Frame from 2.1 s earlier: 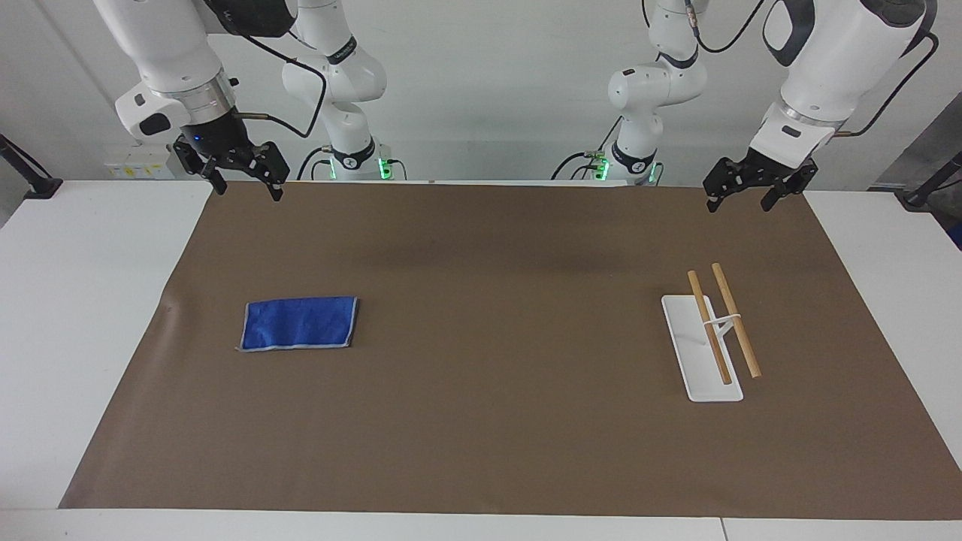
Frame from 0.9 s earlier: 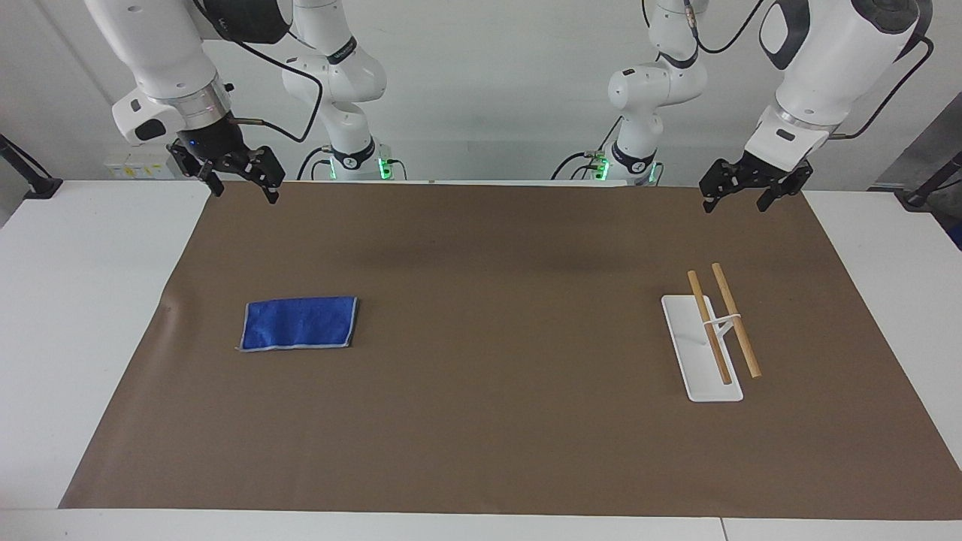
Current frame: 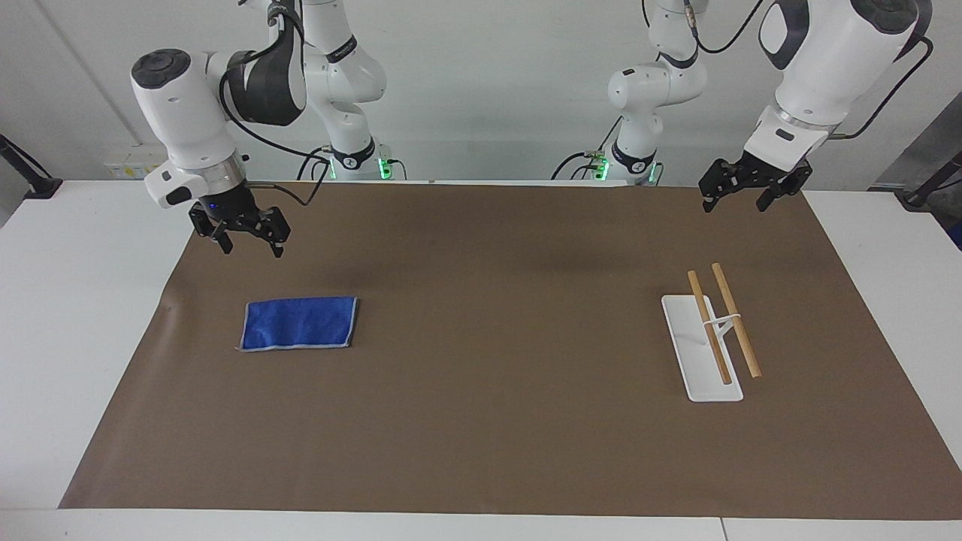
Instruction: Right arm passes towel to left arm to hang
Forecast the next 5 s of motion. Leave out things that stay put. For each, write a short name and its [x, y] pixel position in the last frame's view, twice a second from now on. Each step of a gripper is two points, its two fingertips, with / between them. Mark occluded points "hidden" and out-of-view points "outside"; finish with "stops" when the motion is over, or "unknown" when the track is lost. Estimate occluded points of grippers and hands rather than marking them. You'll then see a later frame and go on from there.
blue towel: [299, 323] [299, 323] [299, 323] [299, 323] [299, 323] [300, 324] [307, 325] [344, 323] [422, 304] [462, 267] [488, 255]
robot's left gripper: [709, 208]/[759, 207] [708, 208]/[758, 207] [708, 208]/[758, 207] [708, 208]/[758, 206] [708, 208]/[758, 206] [707, 208]/[757, 206] [706, 207]/[756, 206] [706, 207]/[756, 206] [700, 199]/[747, 200] [654, 205]/[687, 203] [597, 208]/[618, 201]
robot's right gripper: [230, 249]/[277, 253] [246, 282]/[291, 281] [256, 318]/[299, 316] [280, 327]/[322, 322] [290, 323]/[331, 318] [297, 323]/[326, 320] [314, 322]/[316, 322] [346, 312]/[348, 312] [418, 292]/[420, 292] [459, 256]/[461, 256] [481, 246]/[483, 245]

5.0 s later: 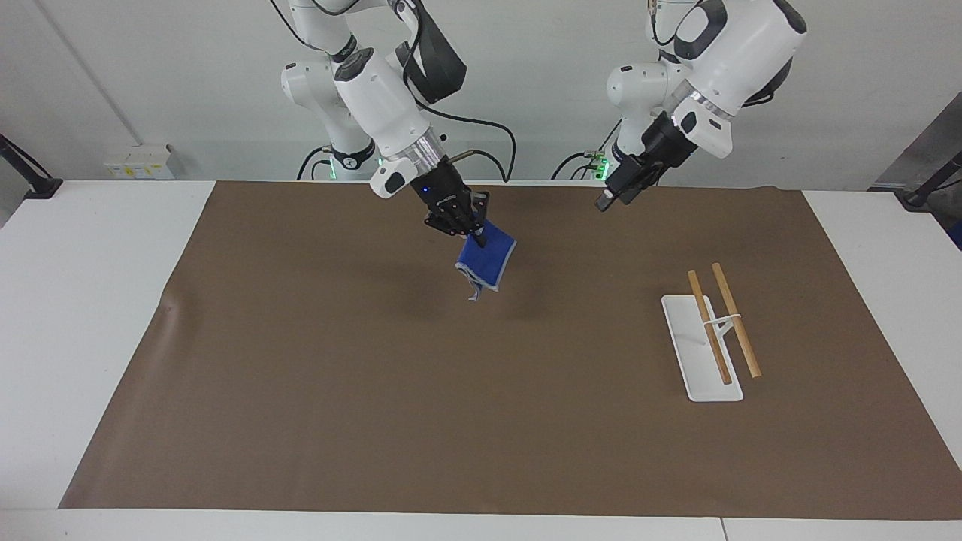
blue towel: [487, 255] [501, 248] [510, 243] [510, 242] [509, 241] [507, 240] [504, 239] [504, 241] [511, 259] [562, 275] [643, 304]
robot's left gripper: [601, 207]/[623, 201] [557, 222]/[573, 213] [536, 246]/[545, 235] [529, 253]/[533, 240] [525, 251]/[526, 235] [521, 251]/[521, 240] [520, 248]/[520, 247] [520, 247]/[520, 247] [522, 248]/[523, 248] [579, 273]/[579, 273] [663, 297]/[663, 297]
robot's right gripper: [480, 246]/[482, 246] [495, 240]/[497, 240] [504, 235]/[505, 235] [504, 235]/[506, 234] [504, 234]/[506, 234] [504, 232]/[506, 232] [502, 233]/[504, 232] [500, 234]/[503, 233] [462, 242]/[490, 234] [414, 235]/[456, 227] [367, 215]/[413, 211]

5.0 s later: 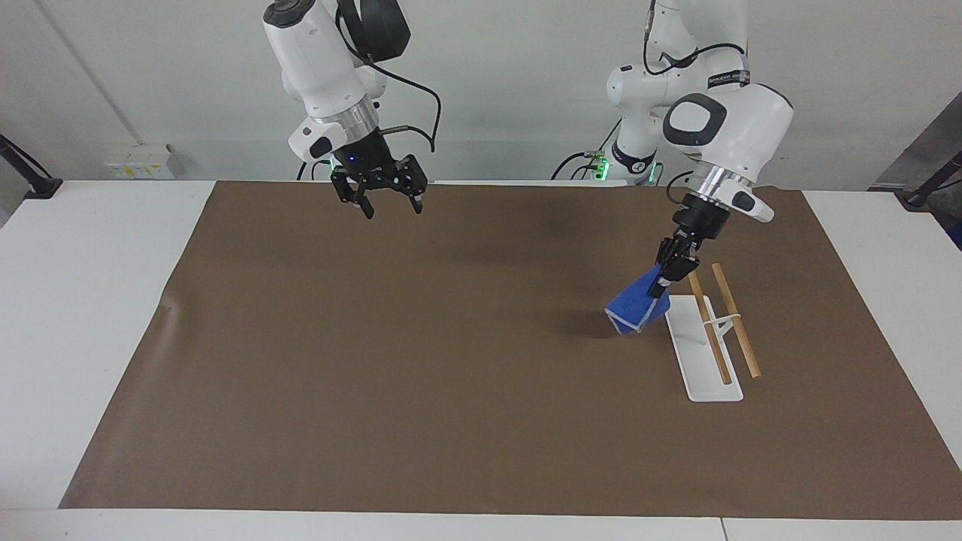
blue towel: [639, 304] [689, 311] [710, 311] [719, 310] [716, 308] [713, 305] [709, 305] stops
robot's left gripper: [657, 296]/[656, 295] [719, 304]/[718, 304] [751, 305]/[751, 304] [774, 301]/[773, 300] [758, 293]/[757, 292] [755, 289]/[754, 289] [744, 289]/[744, 288] [751, 293]/[733, 280] [766, 293]/[745, 278] [806, 298]/[779, 285] [820, 293]/[796, 279]
robot's right gripper: [371, 216]/[416, 211] [323, 214]/[372, 214] [297, 204]/[349, 207] [291, 206]/[343, 210] [278, 200]/[330, 203] [277, 197]/[329, 200] [262, 199]/[314, 201] [259, 199]/[311, 201] [243, 198]/[294, 201] stops

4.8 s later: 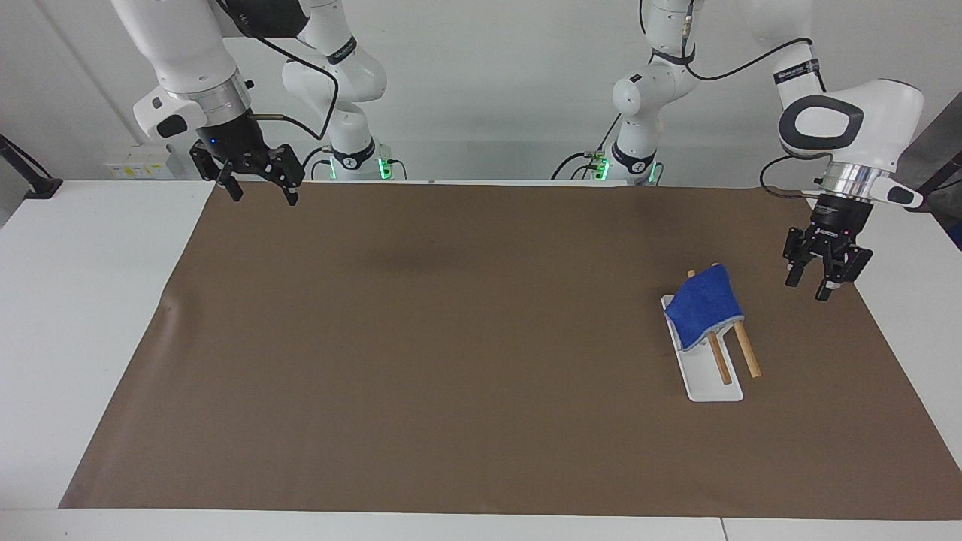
robot's left gripper: [822, 298]/[794, 285] [816, 270]/[803, 254] [740, 233]/[765, 220] [743, 220]/[779, 217] [731, 217]/[779, 215] [702, 214]/[752, 215] [699, 214]/[749, 215] [698, 213]/[746, 214] [697, 213]/[746, 214] [724, 215]/[771, 212] [739, 215]/[785, 211]

